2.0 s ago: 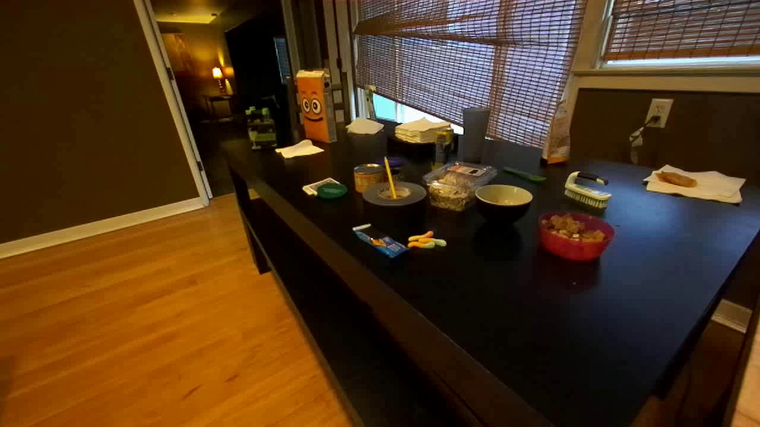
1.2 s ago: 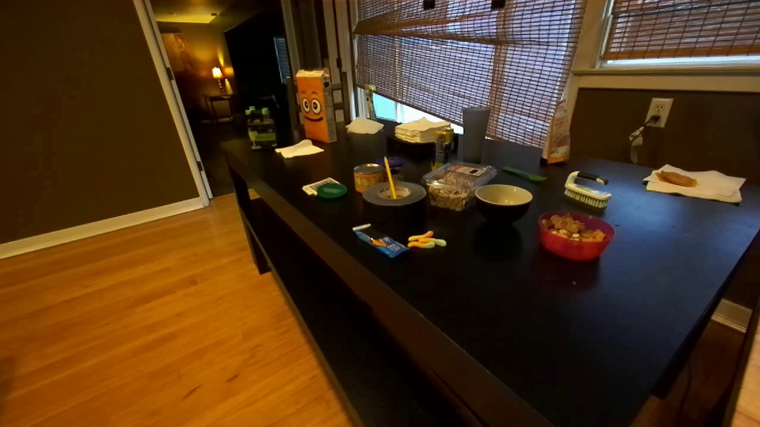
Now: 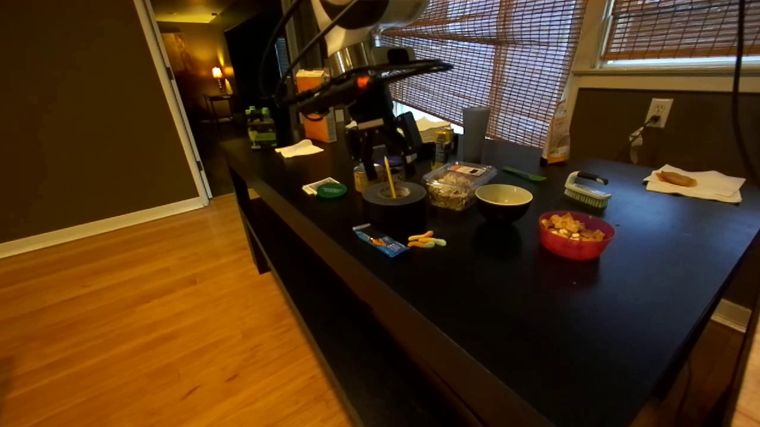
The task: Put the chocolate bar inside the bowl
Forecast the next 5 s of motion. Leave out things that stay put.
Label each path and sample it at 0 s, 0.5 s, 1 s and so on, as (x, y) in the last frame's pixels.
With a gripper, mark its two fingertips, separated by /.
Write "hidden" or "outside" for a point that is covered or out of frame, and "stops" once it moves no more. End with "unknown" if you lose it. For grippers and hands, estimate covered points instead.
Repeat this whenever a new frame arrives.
blue and black wrapped chocolate bar: (380, 241) (380, 241) (380, 241) (380, 241) (380, 241) (380, 241) (380, 241) (383, 242) (384, 242) (380, 239) (370, 218)
gripper: (411, 177)/(375, 179) (405, 182)/(372, 184) (399, 192)/(367, 193) (382, 213)/(353, 212) (375, 223)/(348, 222) (372, 231)/(355, 231) (373, 231)/(357, 232) (367, 232)/(361, 232) (365, 233)/(363, 234) (361, 230)/(361, 230) (352, 194)/(351, 194)

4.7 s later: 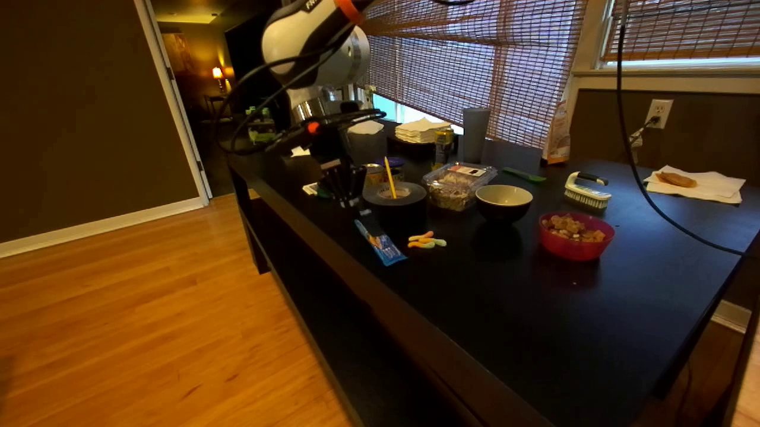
blue and black wrapped chocolate bar: (378, 237) (364, 202) (391, 181) (421, 167) (425, 166) (448, 149) (470, 134) (489, 137) (500, 155) (511, 173) (509, 181)
gripper: (357, 218)/(356, 218) (356, 175)/(356, 175) (385, 152)/(385, 152) (403, 140)/(403, 140) (408, 140)/(407, 140) (436, 125)/(436, 126) (460, 109)/(460, 109) (482, 112)/(482, 112) (506, 129)/(505, 129) (506, 148)/(506, 148) (508, 164)/(508, 164)

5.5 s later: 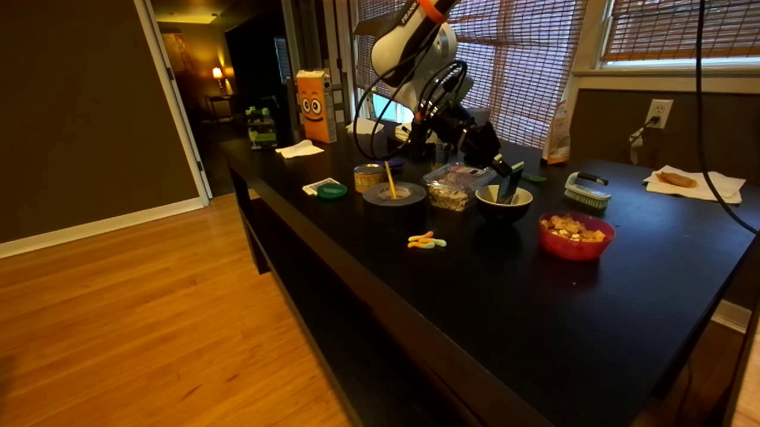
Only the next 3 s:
gripper: (510, 174)/(510, 174) (500, 178)/(500, 179) (489, 174)/(482, 181) (470, 161)/(455, 172) (456, 146)/(439, 157) (455, 124)/(424, 138) (477, 72)/(432, 93)

